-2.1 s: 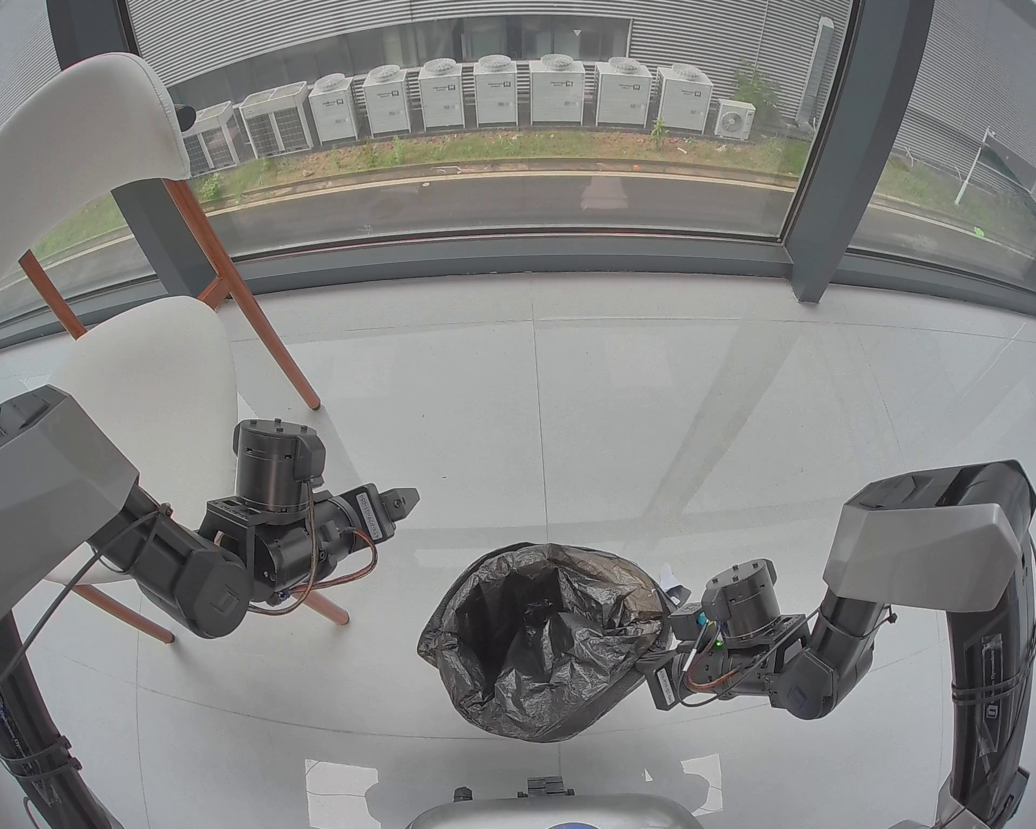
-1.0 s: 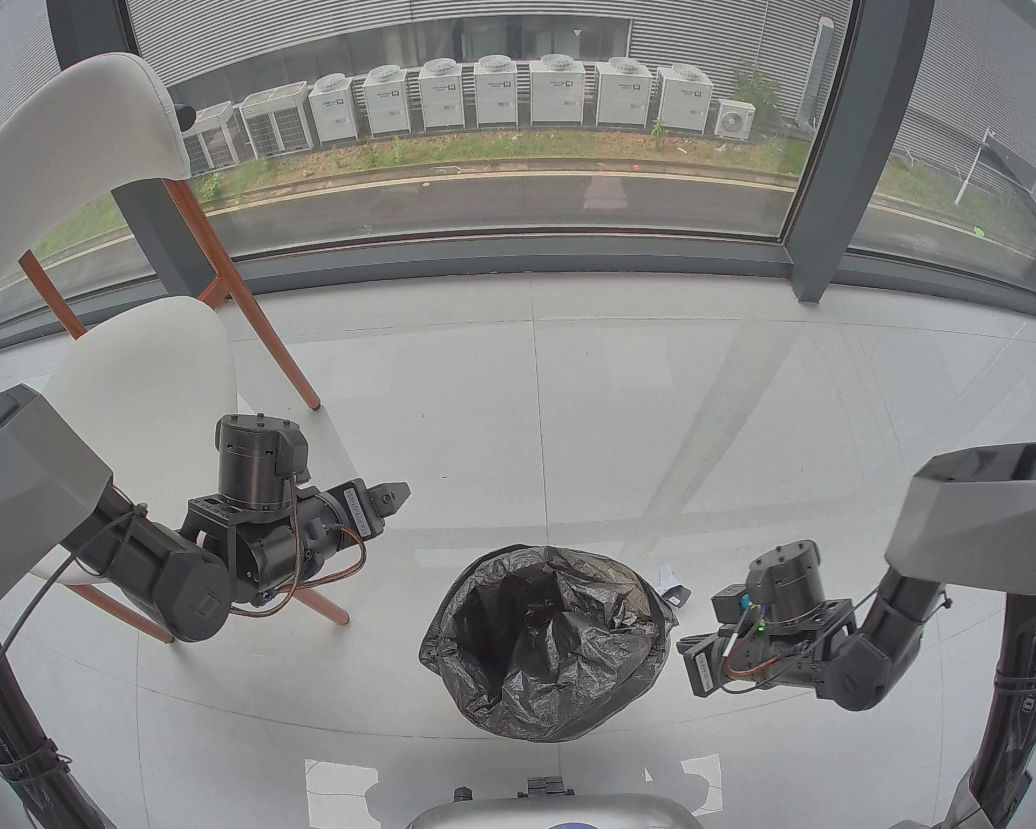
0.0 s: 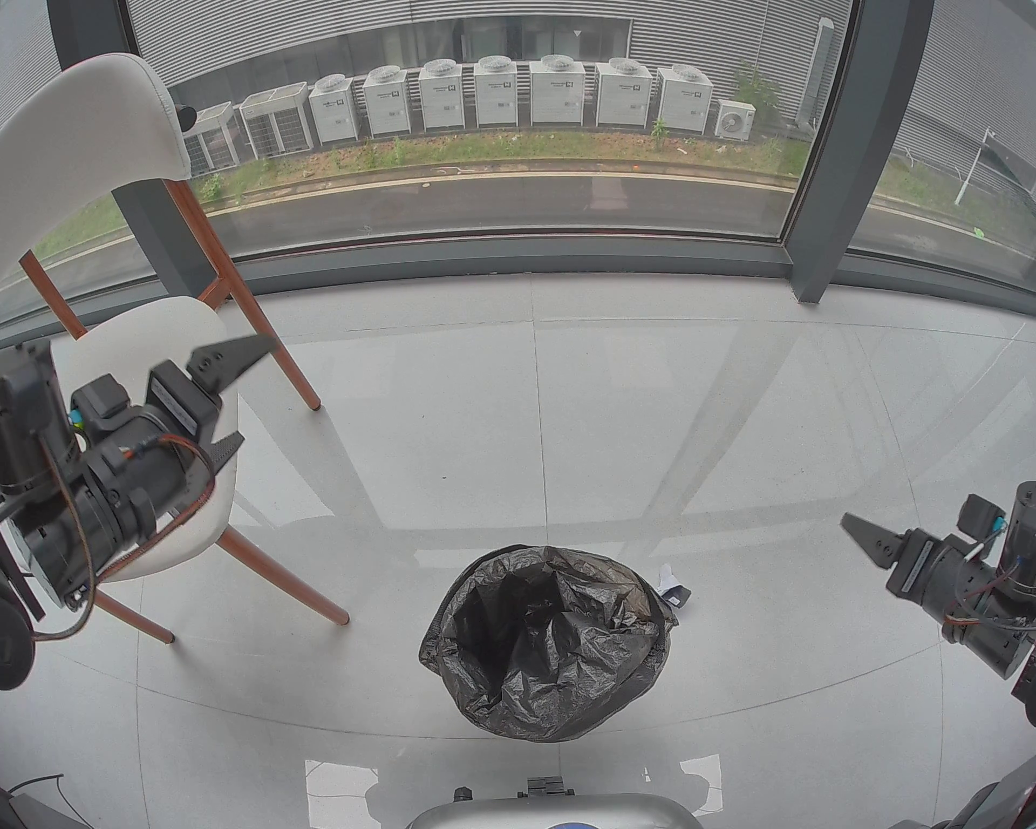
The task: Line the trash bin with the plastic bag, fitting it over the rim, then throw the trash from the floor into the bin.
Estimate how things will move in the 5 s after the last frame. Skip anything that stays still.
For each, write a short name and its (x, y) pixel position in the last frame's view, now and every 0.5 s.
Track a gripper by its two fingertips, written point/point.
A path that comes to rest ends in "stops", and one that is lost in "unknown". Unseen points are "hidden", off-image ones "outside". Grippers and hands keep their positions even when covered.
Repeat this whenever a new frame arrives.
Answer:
crumpled white paper: (672, 591) (672, 591) (672, 584) (670, 557) (667, 518) (651, 518) (610, 523) (614, 500) (618, 477) (622, 454) (626, 430)
black plastic bag: (547, 641) (547, 641) (546, 632) (544, 594) (542, 541) (521, 541) (471, 546) (467, 533) (463, 519) (460, 506) (456, 493)
robot's left gripper: (236, 436)/(268, 343) (195, 423)/(214, 324) (182, 450)/(199, 353) (175, 456)/(183, 357) (185, 467)/(194, 371) (190, 486)/(205, 397) (188, 506)/(225, 442) (196, 529)/(234, 469) (199, 520)/(237, 461) (202, 488)/(236, 431) (195, 470)/(226, 412)
robot's right gripper: (849, 517)/(900, 540) (912, 560)/(957, 584) (904, 583)/(953, 595) (895, 601)/(946, 607) (897, 603)/(952, 604) (872, 628)/(932, 608) (829, 599)/(892, 578) (792, 575)/(859, 557) (760, 519)/(828, 508) (709, 479)/(777, 469) (667, 439)/(734, 427)

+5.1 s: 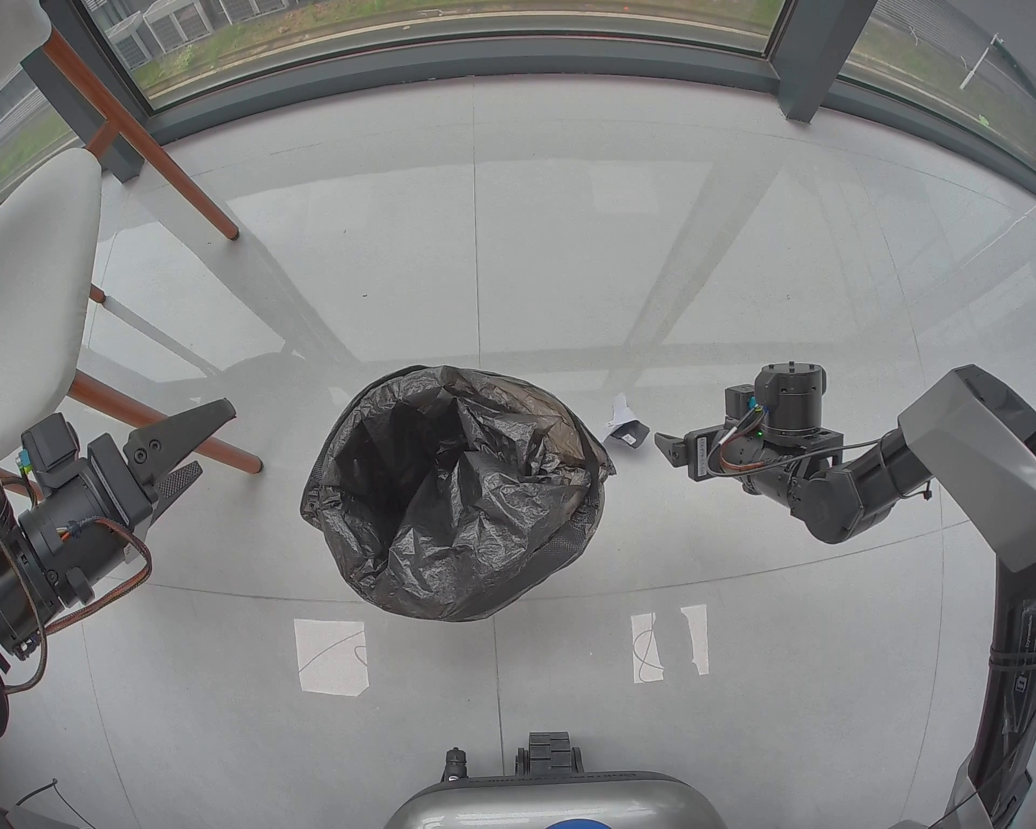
crumpled white paper: (626, 426) (630, 406) (630, 406) (627, 404) (644, 424) (697, 480) (751, 533) (805, 585) (839, 611) (796, 548) (756, 550)
black plastic bag: (455, 491) (452, 481) (452, 481) (452, 481) (452, 481) (452, 481) (454, 487) (457, 496) (460, 505) stops
robot's left gripper: (194, 466)/(226, 408) (192, 456)/(222, 394) (186, 459)/(215, 397) (183, 466)/(213, 405) (184, 465)/(214, 403) (186, 465)/(215, 404) (191, 462)/(221, 402) (204, 467)/(234, 410) (200, 484)/(227, 430) (199, 496)/(223, 446) (195, 500)/(218, 450)
robot's right gripper: (660, 433)/(726, 419) (627, 389)/(693, 378) (599, 401)/(664, 388) (600, 408)/(653, 397) (641, 401)/(645, 400) (700, 470)/(704, 468) (785, 572)/(789, 570) (859, 623)/(863, 620) (857, 601)/(861, 597) (801, 542)/(805, 539) (766, 546)/(771, 542)

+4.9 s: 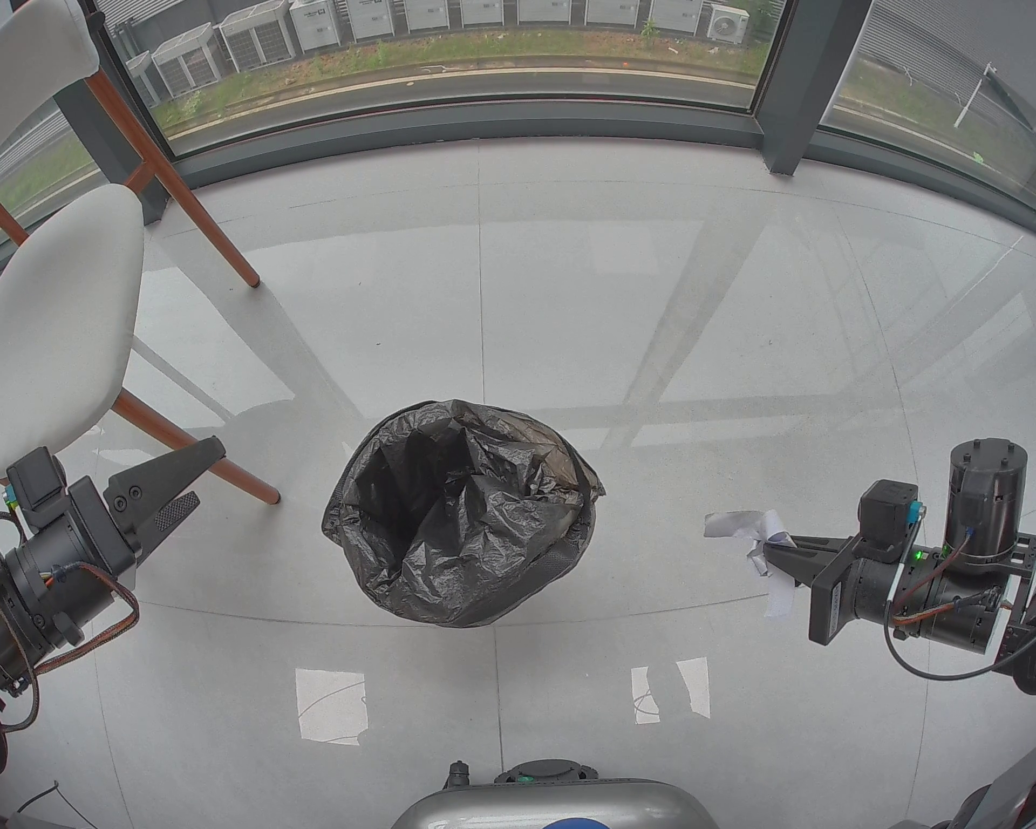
crumpled white paper: (762, 551) (730, 547) (703, 537) (679, 513) (657, 487) (635, 496) (599, 522) (575, 518) stops
black plastic bag: (461, 512) (459, 516) (498, 519) (570, 519) (606, 526) stops
robot's left gripper: (192, 497)/(216, 446) (205, 516)/(225, 474) (208, 518)/(226, 478) (205, 518)/(224, 477) (204, 517)/(223, 477) (200, 516)/(219, 474) (184, 513)/(211, 475) (139, 536)/(174, 508) (94, 658)/(147, 675) (65, 696)/(150, 756) (44, 691)/(119, 731)
robot's right gripper: (771, 547)/(775, 543) (737, 537)/(742, 533) (712, 537)/(717, 533) (691, 527)/(696, 524) (668, 490)/(672, 487) (640, 495)/(663, 480) (658, 505)/(734, 462) (917, 457)/(981, 455) (989, 619)/outside (973, 694)/(1028, 656) (979, 692)/(1032, 656)

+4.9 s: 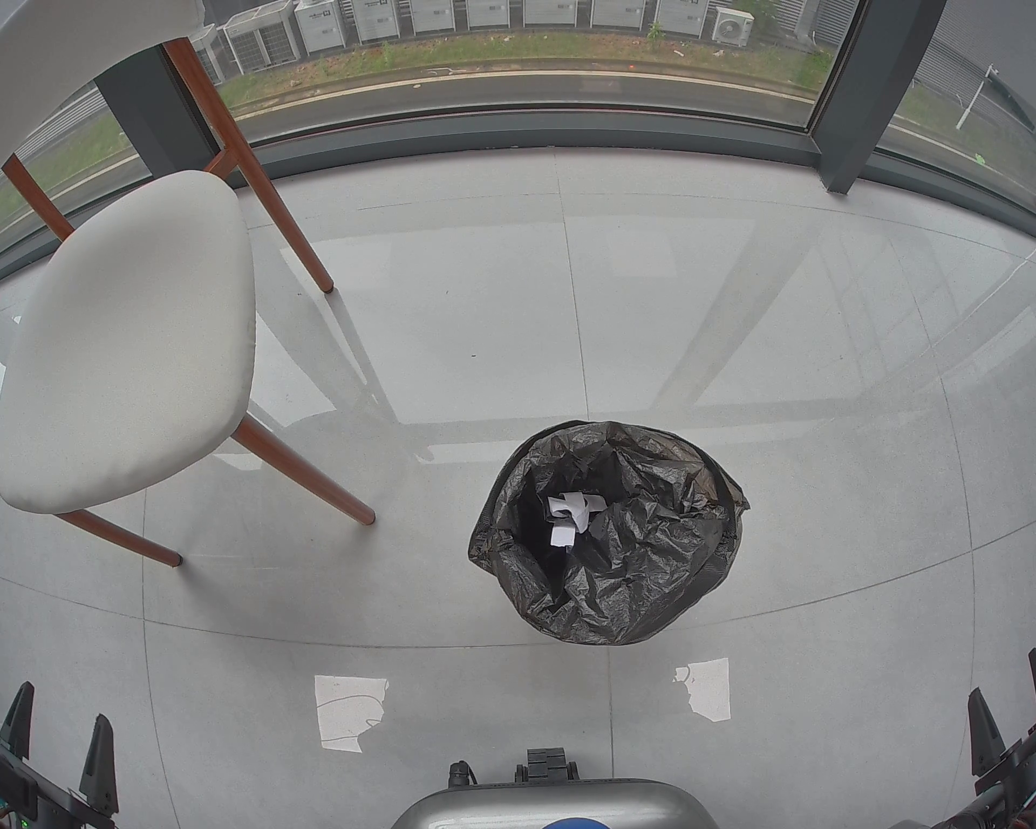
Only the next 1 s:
robot's left gripper: (29, 688)/(100, 716) (64, 699)/(141, 751) (50, 694)/(127, 738)

